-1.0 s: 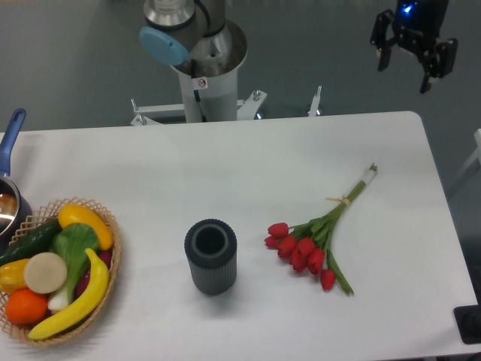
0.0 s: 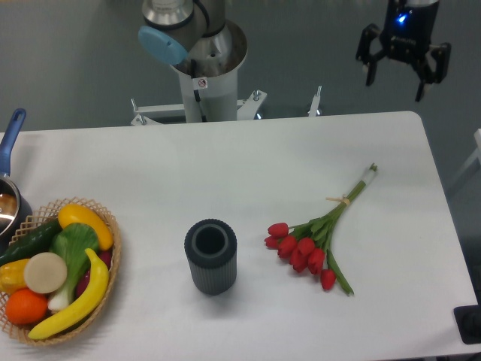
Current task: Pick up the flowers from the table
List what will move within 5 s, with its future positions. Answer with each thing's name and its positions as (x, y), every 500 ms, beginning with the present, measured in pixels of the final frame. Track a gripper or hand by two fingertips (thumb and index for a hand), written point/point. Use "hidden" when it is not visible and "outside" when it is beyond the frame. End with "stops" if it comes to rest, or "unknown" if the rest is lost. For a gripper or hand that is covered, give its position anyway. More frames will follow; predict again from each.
dark gray ribbed vase: (211, 256) (211, 256) (211, 256) (211, 256) (211, 256) (211, 256) (202, 256) (197, 256) stops
human hand: outside outside outside outside outside (217, 323)/(251, 290) (202, 346)/(221, 312) outside outside outside outside
gripper: (417, 98)/(371, 85) (390, 125)/(344, 114) (367, 162)/(324, 149) (350, 194)/(312, 176) (347, 212)/(312, 191) (347, 227)/(313, 206) (341, 233)/(309, 211) (341, 235)/(309, 213) (335, 233)/(312, 217) (331, 231)/(316, 221) (332, 230)/(319, 221)

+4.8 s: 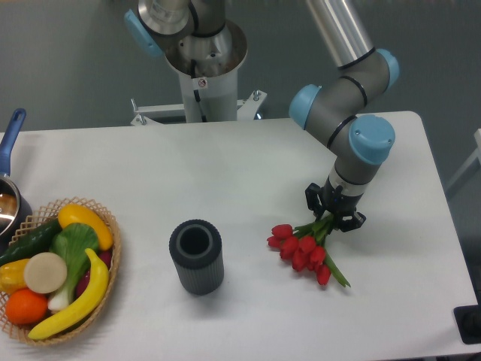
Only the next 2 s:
bouquet of red tulips: (317, 235) (320, 232) (318, 229) (321, 214) (339, 188)
gripper: (331, 230)/(317, 221) (335, 228)/(322, 220) (336, 223)/(321, 215) (333, 208)/(314, 201) (355, 184)/(335, 179)

